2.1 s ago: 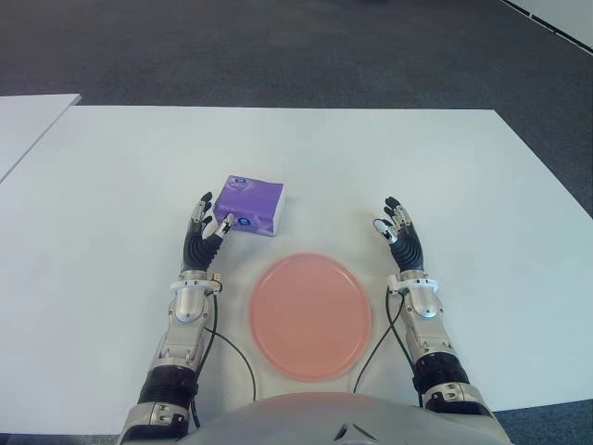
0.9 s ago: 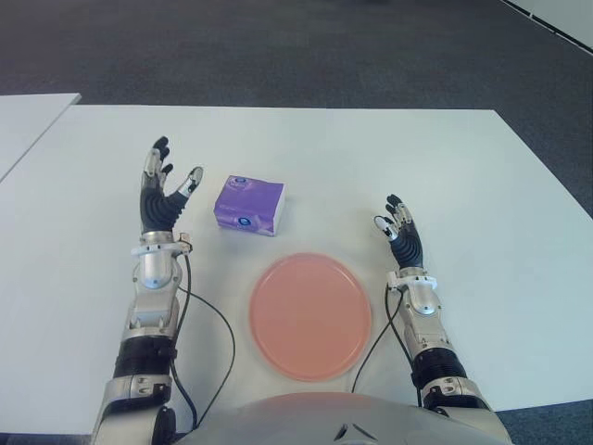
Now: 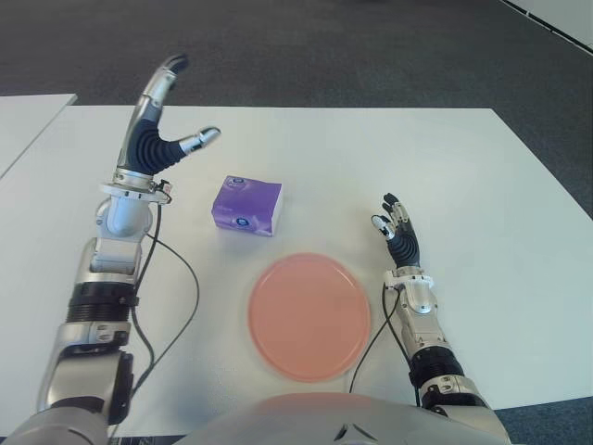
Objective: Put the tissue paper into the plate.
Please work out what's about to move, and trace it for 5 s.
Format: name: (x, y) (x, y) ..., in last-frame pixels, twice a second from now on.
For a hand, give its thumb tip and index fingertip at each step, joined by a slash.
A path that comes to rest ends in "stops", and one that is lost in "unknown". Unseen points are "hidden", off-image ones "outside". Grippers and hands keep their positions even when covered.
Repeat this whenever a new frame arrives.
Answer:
left robot hand: (218, 131)/(183, 58) (252, 187)/(260, 133) (258, 207)/(272, 156) (264, 226)/(283, 179) (269, 238)/(292, 193) (273, 221)/(290, 172) (269, 203)/(282, 150) (258, 196)/(271, 143) (250, 207)/(264, 157) (245, 225)/(259, 180) (250, 234)/(264, 191)
right robot hand: (373, 217)/(386, 196) (373, 215)/(385, 195) (371, 214)/(383, 194) (369, 212)/(381, 193) (368, 211)/(380, 193) (367, 212)/(378, 193) stops

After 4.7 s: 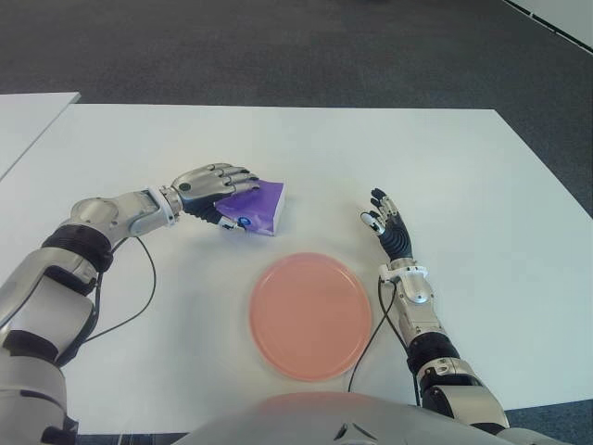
left robot hand: (246, 230)/(259, 186) (253, 236)/(267, 195) (261, 236)/(275, 195) (266, 226)/(278, 182) (269, 216)/(279, 169) (268, 204)/(277, 154) (267, 200)/(276, 149) (265, 209)/(274, 161) (263, 218)/(273, 172) (266, 227)/(275, 184) (269, 231)/(277, 190)

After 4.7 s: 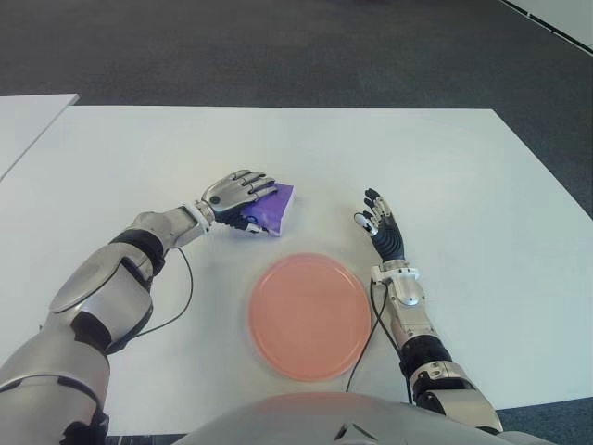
purple tissue pack: (259, 205) (260, 205) (261, 206) (260, 207) (259, 209) (258, 210) (256, 210) (258, 199) (264, 173) (269, 146) (278, 141)
left robot hand: (268, 231)/(276, 189) (269, 232)/(277, 190) (271, 232)/(278, 191) (270, 234)/(278, 193) (267, 235)/(277, 196) (268, 234)/(276, 197) (271, 232)/(276, 196) (275, 220)/(272, 183) (281, 189)/(264, 151) (287, 159)/(256, 118) (294, 154)/(262, 110)

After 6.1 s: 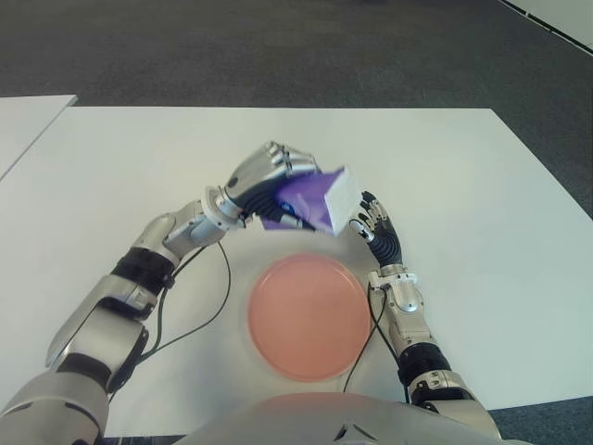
purple tissue pack: (309, 200) (308, 239) (305, 260) (303, 268) (299, 278) (294, 289) (293, 291) (292, 291) (296, 290) (300, 288) (307, 289)
left robot hand: (313, 229)/(320, 171) (308, 267)/(329, 215) (301, 287)/(329, 239) (295, 296)/(327, 252) (289, 306)/(325, 267) (281, 318)/(322, 282) (281, 320)/(321, 285) (283, 321)/(321, 286) (289, 320)/(323, 285) (294, 318)/(325, 281) (303, 320)/(330, 279)

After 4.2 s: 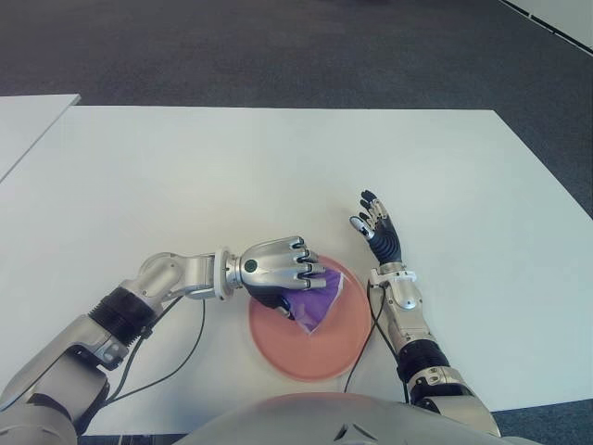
purple tissue pack: (299, 289) (300, 287) (312, 290) (307, 287) stops
left robot hand: (293, 319)/(325, 284) (296, 317)/(324, 280) (309, 322)/(334, 279) (301, 318)/(328, 278) (297, 319)/(331, 278) (295, 323)/(342, 279) (293, 324)/(344, 277) (292, 321)/(341, 273) (292, 317)/(339, 268) (292, 315)/(338, 263) (295, 313)/(337, 251)

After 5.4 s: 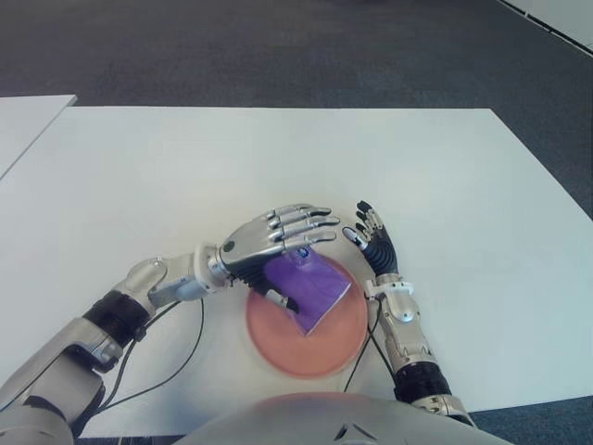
left robot hand: (297, 311)/(335, 236) (273, 234)/(293, 158) (238, 152)/(240, 83) (200, 104)/(185, 64) (219, 129)/(198, 99) (234, 160)/(216, 133) (250, 190)/(234, 167) (255, 208)/(240, 186) (249, 206)/(232, 185) (244, 204)/(225, 183) (244, 202)/(226, 183)
right robot hand: (344, 230)/(360, 204) (343, 225)/(357, 199) stops

